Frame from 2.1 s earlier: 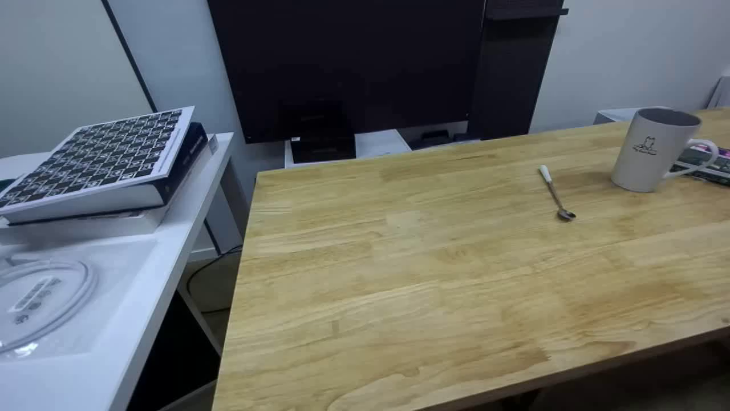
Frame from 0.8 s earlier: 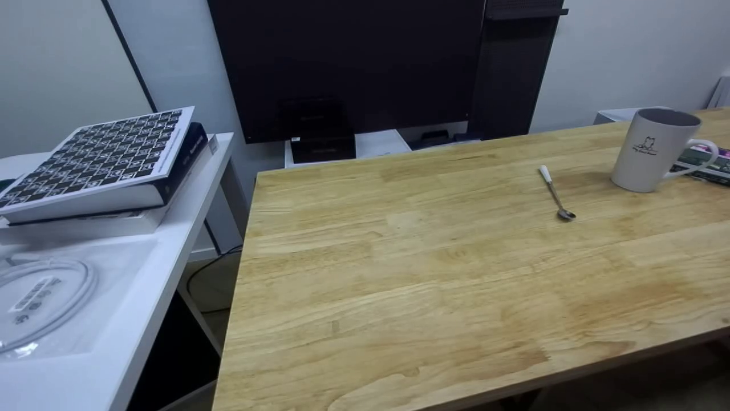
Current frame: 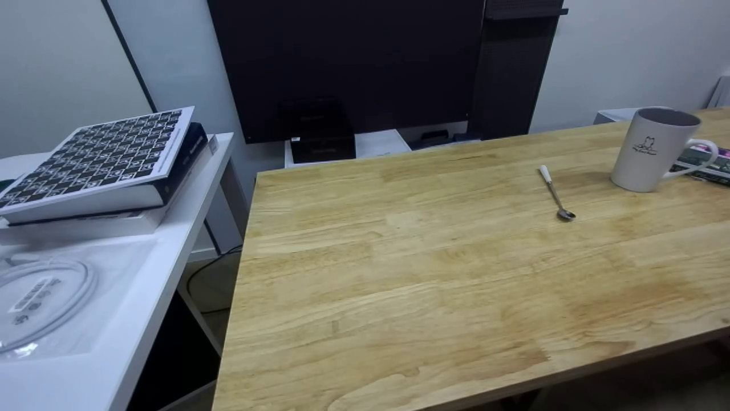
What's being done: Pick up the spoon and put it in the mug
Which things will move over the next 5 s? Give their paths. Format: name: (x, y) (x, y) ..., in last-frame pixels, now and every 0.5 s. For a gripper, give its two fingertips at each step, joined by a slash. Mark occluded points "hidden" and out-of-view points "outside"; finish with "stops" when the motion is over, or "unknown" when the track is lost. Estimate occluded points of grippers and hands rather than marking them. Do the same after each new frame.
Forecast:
gripper: outside outside outside (626, 32)/(566, 33) (599, 55)/(544, 57) (577, 68)/(524, 70) (577, 68)/(525, 70) (573, 116)/(524, 118) (552, 154)/(505, 152) (556, 165)/(510, 163) (566, 171)/(519, 169)

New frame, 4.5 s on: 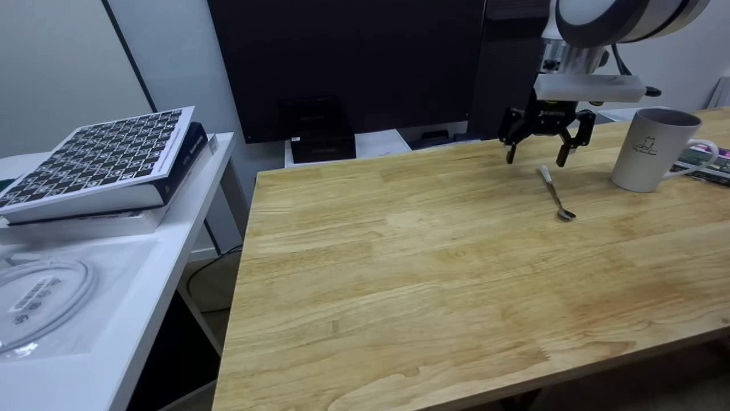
metal spoon with white handle: (555, 194) (555, 194) (555, 194) (549, 184) (541, 167) (540, 116) (578, 93) (619, 72) (660, 51) (665, 61) (670, 74)
gripper: (557, 165)/(511, 163) (566, 172)/(519, 170) (553, 177)/(525, 176) (543, 173)/(532, 172) (533, 148)/(523, 148) (532, 100)/(522, 100) (559, 45)/(548, 46) (611, 6)/(598, 9) (649, 16)/(636, 19) (654, 26)/(640, 30) (658, 39)/(644, 43)

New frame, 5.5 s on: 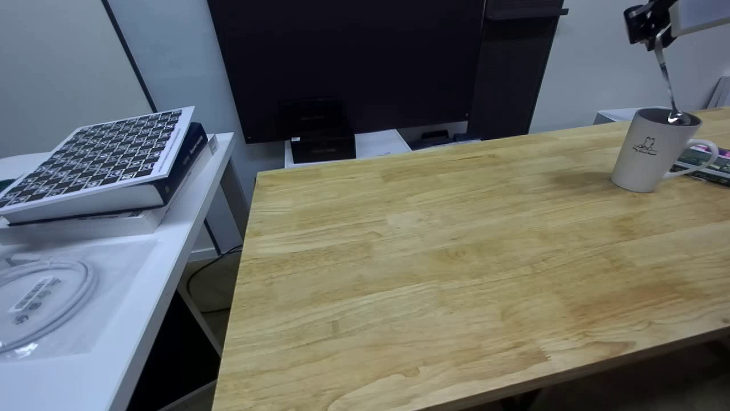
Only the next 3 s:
metal spoon with white handle: (667, 80) (654, 78) (655, 88) (662, 113) (662, 132) (654, 132) (654, 132)
gripper: (658, 43)/(644, 47) (653, 41)/(639, 43) (658, 46)/(643, 48) (665, 67)/(649, 69) (688, 59)/(639, 65) (665, 38)/(603, 43) (627, 68)/(573, 68)

